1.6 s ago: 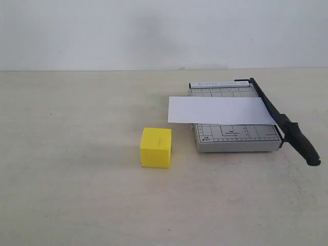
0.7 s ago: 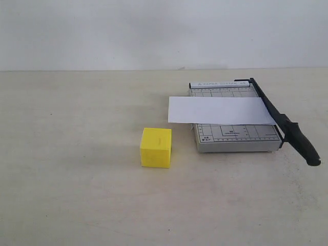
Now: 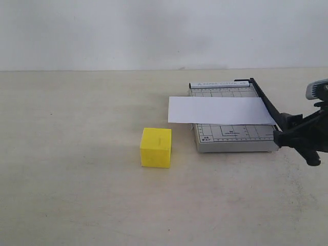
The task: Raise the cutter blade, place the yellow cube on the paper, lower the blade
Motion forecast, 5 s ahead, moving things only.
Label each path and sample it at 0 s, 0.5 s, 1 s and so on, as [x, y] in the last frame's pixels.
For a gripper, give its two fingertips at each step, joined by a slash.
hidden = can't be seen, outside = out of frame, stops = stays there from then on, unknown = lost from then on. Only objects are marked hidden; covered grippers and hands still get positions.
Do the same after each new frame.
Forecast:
black cutter blade arm: [288, 125] [288, 125] [288, 125] [288, 122] [289, 114] [291, 102] [291, 100] stops
robot's right gripper: [303, 103]/outside [309, 117]/outside [305, 127]/outside [312, 125]/[325, 124] [315, 110]/[327, 110] [321, 87]/outside [325, 81]/outside outside outside outside outside

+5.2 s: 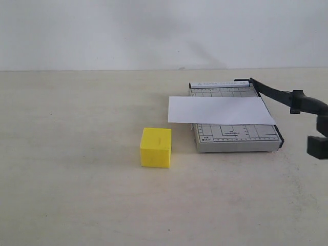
white paper strip: [220, 111] [220, 111] [220, 111] [220, 111] [220, 111] [220, 111] [220, 111] [221, 110] [226, 110] [237, 110] [244, 111]
robot's left gripper: outside outside outside [138, 77]/[140, 78] [222, 97]/[224, 98] [216, 95]/[218, 95] [216, 107]/[217, 108] [219, 104]/[220, 104] [225, 111]/[227, 111] [241, 110]/[243, 111] [232, 81]/[234, 82]

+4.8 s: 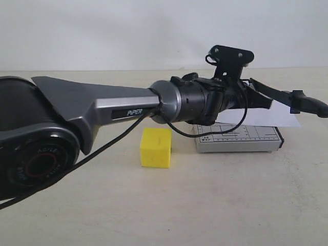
yellow cube: [156, 148] [156, 148] [156, 148] [156, 148] [156, 148] [157, 149] [160, 153] [163, 157] [166, 135] [196, 100] [232, 91]
robot's left gripper: [240, 91]/[242, 92] [237, 86]/[239, 87] [157, 105]/[159, 105] [146, 132]/[176, 144] [148, 104]/[196, 114] [150, 127]/[192, 137] [155, 132]/[196, 142] [162, 136]/[188, 143] [165, 113]/[193, 121] [190, 83]/[218, 92] [237, 67]/[265, 76]

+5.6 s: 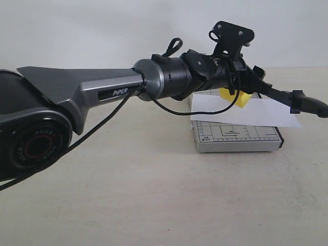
yellow cube: [236, 90] [236, 88] [231, 80] [230, 93] [229, 103] stops
robot's left gripper: [240, 67]/[265, 78] [247, 74]/[274, 81] [224, 53]/[253, 63] [232, 67]/[258, 76] [230, 81]/[255, 90] [229, 84]/[253, 93] [228, 74]/[266, 89] [223, 64]/[256, 74] [245, 61]/[247, 62] [240, 9]/[243, 10] outside

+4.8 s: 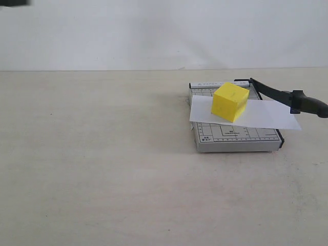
black cutter blade arm: [291, 99] [291, 99] [291, 99] [291, 99] [290, 105] [289, 114] [288, 123] [285, 131] stops
robot's right gripper: outside outside outside [322, 72]/outside [322, 88]/outside [326, 93]/outside [309, 137]/[320, 136] [302, 152]/[320, 151] outside outside outside

